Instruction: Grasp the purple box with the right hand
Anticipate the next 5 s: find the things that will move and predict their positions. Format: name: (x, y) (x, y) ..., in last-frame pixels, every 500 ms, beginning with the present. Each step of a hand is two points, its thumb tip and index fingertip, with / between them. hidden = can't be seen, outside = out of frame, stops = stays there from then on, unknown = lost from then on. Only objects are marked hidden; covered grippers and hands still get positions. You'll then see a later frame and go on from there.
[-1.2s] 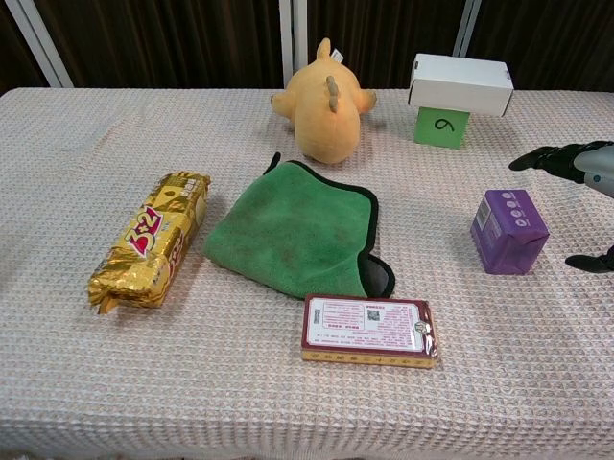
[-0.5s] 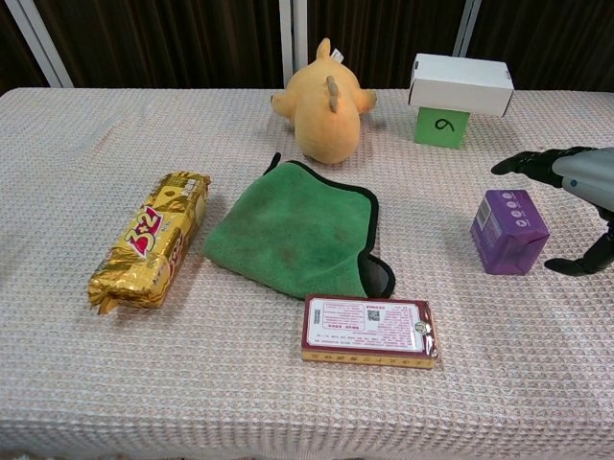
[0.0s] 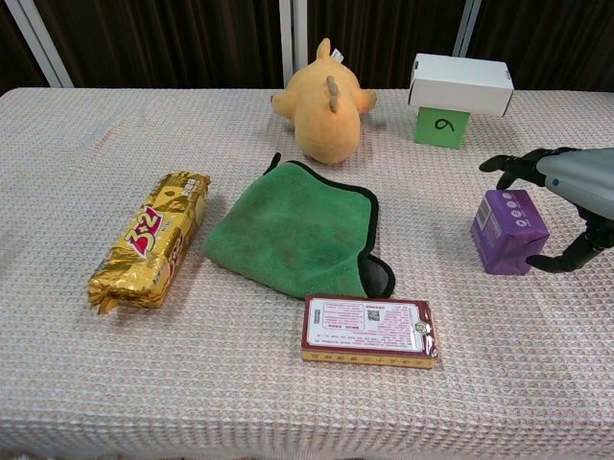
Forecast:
purple box: (508, 231) (509, 229) (513, 227) (556, 246) (566, 251) (554, 245) (530, 237) (498, 233) (501, 237) stops
right robot hand: (527, 260)/(480, 168) (518, 249)/(474, 154) (522, 246)/(494, 149) (567, 272)/(532, 177) (575, 281)/(529, 177) (555, 270)/(512, 167) (526, 254)/(493, 154) (504, 244)/(484, 143) (514, 248)/(494, 150) (527, 254)/(502, 156) outside

